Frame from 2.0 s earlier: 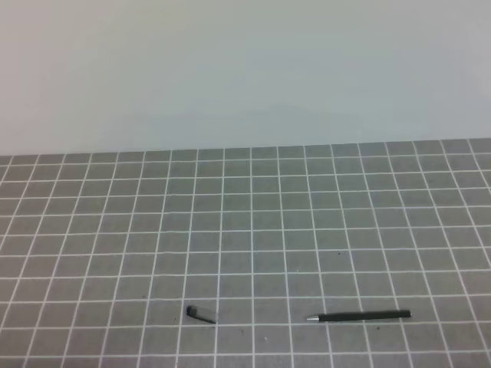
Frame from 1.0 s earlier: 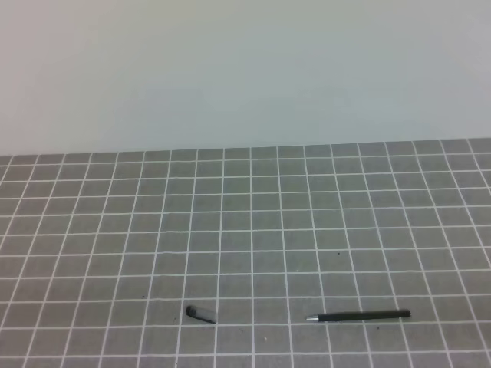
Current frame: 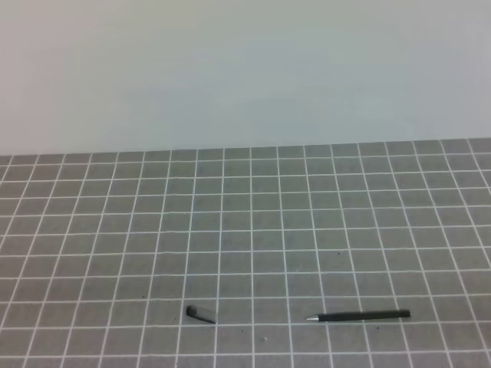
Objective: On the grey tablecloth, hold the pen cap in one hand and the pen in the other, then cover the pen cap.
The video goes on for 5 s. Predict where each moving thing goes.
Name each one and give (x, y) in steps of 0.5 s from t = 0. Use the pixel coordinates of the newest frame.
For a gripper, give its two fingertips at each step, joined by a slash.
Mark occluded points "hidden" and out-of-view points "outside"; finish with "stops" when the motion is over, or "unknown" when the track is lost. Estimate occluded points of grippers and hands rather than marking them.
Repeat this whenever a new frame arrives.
black pen: (359, 316) (359, 316) (359, 316) (359, 316) (359, 316) (359, 316) (360, 313) (358, 304) (351, 282) (341, 268) (355, 278)
left gripper: outside outside outside (18, 312)/(26, 366) (19, 312)/(28, 366) (15, 304)/(25, 361) (15, 300)/(25, 357) (25, 300)/(29, 355) (52, 306)/(42, 354) (133, 229)/(129, 245) (166, 232)/(158, 244)
right gripper: outside outside outside outside (428, 286)/(453, 296) (400, 323)/(429, 322) (400, 314)/(426, 322) (398, 304)/(420, 318) (393, 293)/(406, 305) (384, 281)/(397, 296) (394, 290)/(399, 303)

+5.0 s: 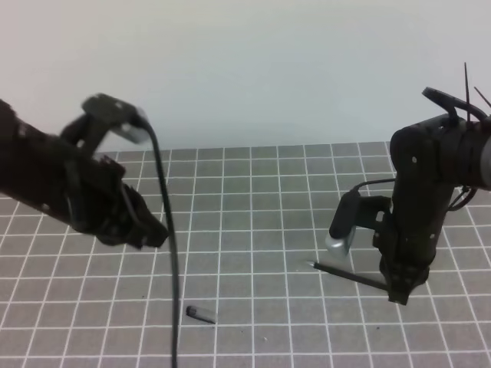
black pen: (355, 278) (366, 290) (376, 284) (385, 267) (394, 250) (390, 248) (368, 251) (345, 269) (310, 316) (272, 348) (247, 366)
translucent pen cap with black clip: (201, 314) (201, 314) (201, 314) (201, 314) (201, 314) (196, 325) hidden hidden hidden hidden (188, 321)
left gripper: (166, 232)/(158, 244) (184, 291)/(169, 312) (193, 316)/(171, 343) (195, 318)/(166, 348) (196, 320)/(162, 353) (193, 324)/(159, 356) (173, 267)/(156, 286) (154, 238)/(151, 246) (159, 276)/(156, 286) (173, 293)/(171, 308) (182, 303)/(180, 321)
right gripper: (394, 290)/(399, 303) (409, 300)/(413, 312) (418, 297)/(424, 309) (425, 285)/(432, 297) (432, 274)/(440, 286) (426, 274)/(433, 286) (402, 286)/(412, 299) (380, 312)/(391, 326) (355, 348)/(366, 359) (327, 360)/(336, 365) (309, 366)/(316, 366)

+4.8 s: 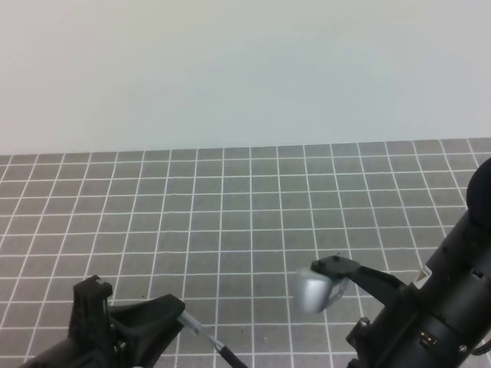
black pen: (249, 366) (245, 366) (245, 366) (233, 366) (223, 366) (207, 366) hidden hidden hidden (190, 366) hidden
translucent pen cap with black clip: (188, 320) (188, 322) (188, 322) (190, 326) (182, 335) (176, 339) (178, 344) (181, 352) (181, 359) (171, 355) (167, 353)
left gripper: (182, 303)/(180, 320) (183, 304)/(180, 322) (183, 304)/(180, 322) (185, 308)/(181, 326) (177, 315)/(173, 335) (172, 320)/(167, 339) (174, 325)/(169, 344) (177, 332)/(172, 352) (178, 340)/(173, 359) (169, 337)/(164, 356) (163, 335)/(159, 354)
right gripper: (311, 366)/(318, 366) (305, 366)/(313, 366) (305, 366)/(313, 366) (293, 366)/(300, 366) (292, 366)/(300, 366) (289, 366)/(297, 366) (283, 366)/(291, 366) (280, 366)/(288, 366) stops

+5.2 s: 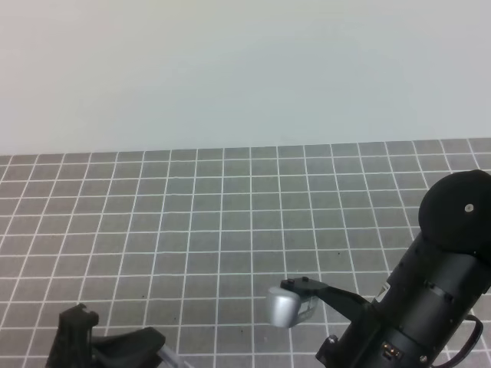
translucent pen cap with black clip: (166, 353) (185, 353) (169, 351) (153, 348) (152, 343) (165, 343) (172, 348) (171, 350) (178, 360) (185, 361) (183, 357)
left gripper: (162, 336)/(158, 355) (182, 335)/(177, 354) (165, 333)/(161, 352) (149, 330)/(145, 349) (147, 325)/(144, 345) (160, 325)/(157, 344) (168, 329)/(164, 349) (168, 332)/(163, 352) (177, 343)/(171, 362) (184, 341)/(178, 360) (184, 337)/(177, 357)

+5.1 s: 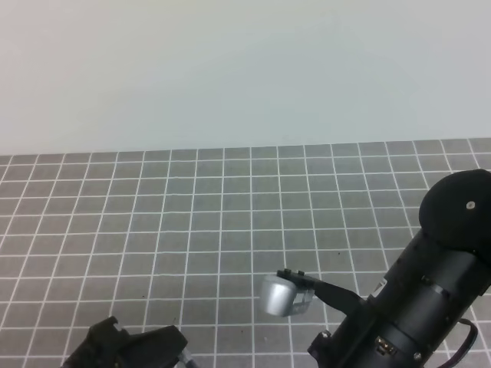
black pen: (193, 366) hidden hidden hidden hidden hidden (233, 320) (275, 267) (289, 271) (289, 281) (288, 284)
translucent pen cap with black clip: (183, 356) hidden hidden hidden hidden hidden (203, 280) (264, 232) (285, 239) (285, 249) (283, 250)
left gripper: (183, 336)/(176, 356) (189, 346)/(187, 365) (189, 347)/(187, 366) (186, 345)/(184, 366) (167, 339)/(164, 366) (149, 333)/(144, 366) (135, 329)/(133, 355) (130, 321)/(136, 330) (130, 310)/(137, 320) (135, 309)/(142, 320) (145, 310)/(152, 321)
right gripper: (269, 366)/(276, 366) (260, 366)/(268, 366) (259, 366)/(266, 366) (258, 366)/(266, 366) (256, 366)/(264, 366) (253, 366)/(262, 366) (261, 339)/(270, 348) (277, 288)/(288, 315) (280, 281)/(294, 314) (279, 281)/(291, 316) (278, 265)/(284, 299)

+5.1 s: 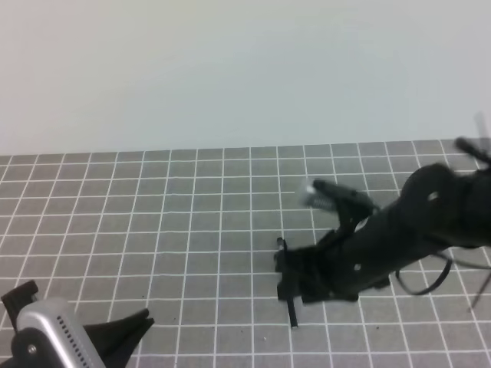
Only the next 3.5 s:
left gripper: (147, 311)/(153, 321) (104, 281)/(110, 290) outside outside outside outside outside outside
right gripper: (278, 262)/(283, 295) (322, 203)/(325, 219) (365, 255)/(373, 274) outside outside outside outside outside

